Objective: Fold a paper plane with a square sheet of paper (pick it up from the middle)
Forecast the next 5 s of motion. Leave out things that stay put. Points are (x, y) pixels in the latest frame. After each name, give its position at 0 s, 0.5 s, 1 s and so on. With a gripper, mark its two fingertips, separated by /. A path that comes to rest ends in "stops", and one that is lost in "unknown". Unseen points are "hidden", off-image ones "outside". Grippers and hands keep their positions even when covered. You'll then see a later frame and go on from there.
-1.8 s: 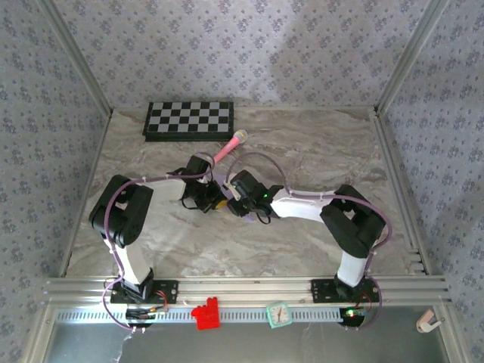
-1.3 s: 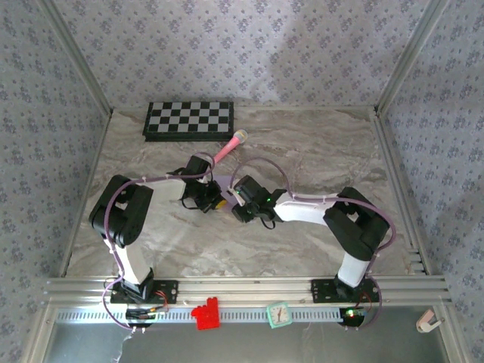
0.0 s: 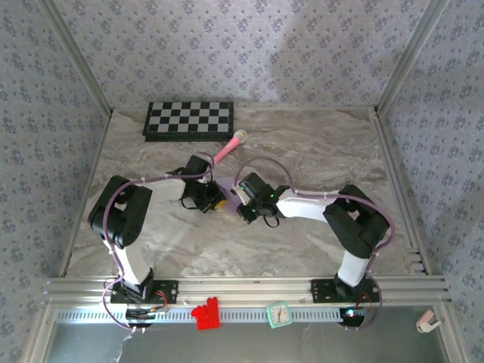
robot's left gripper: (223, 204)/(225, 202) (220, 188)/(223, 185) (228, 189)/(231, 186) (232, 193)/(234, 191) (232, 196)/(233, 195) (233, 196)/(234, 194) (233, 196)/(234, 195) (233, 195)/(234, 194) (231, 189)/(233, 186) (234, 195)/(236, 193) (236, 194)/(237, 193)

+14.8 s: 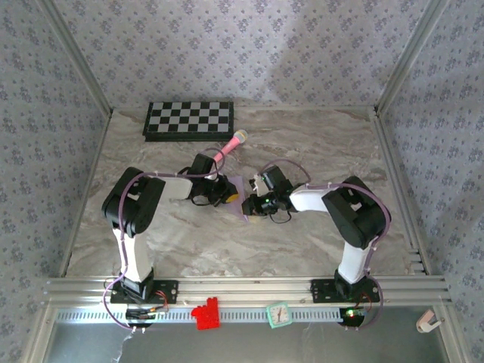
robot's left gripper: (237, 196)/(238, 195) (237, 197)/(238, 196) (237, 197)/(238, 196) (237, 197)/(238, 195) (237, 197)/(238, 195) (237, 196)/(238, 195) (231, 190)/(235, 185) (227, 202)/(229, 200) (226, 205)/(228, 203) (235, 194)/(237, 192) (238, 195)/(239, 194)
robot's right gripper: (243, 211)/(246, 211) (244, 200)/(248, 200) (239, 208)/(242, 209) (243, 206)/(248, 206) (241, 208)/(246, 208) (240, 209)/(244, 210) (244, 209)/(245, 209) stops

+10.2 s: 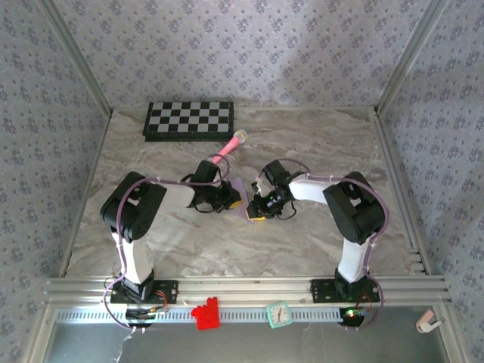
robot's right gripper: (249, 217)/(253, 218) (248, 211)/(252, 211) (245, 217)/(248, 217) (246, 217)/(249, 218) (247, 218)/(249, 218) (246, 218)/(249, 218) (245, 210)/(249, 210) (246, 215)/(249, 215) (249, 219)/(252, 219) (251, 222)/(254, 222) (245, 206)/(246, 206)

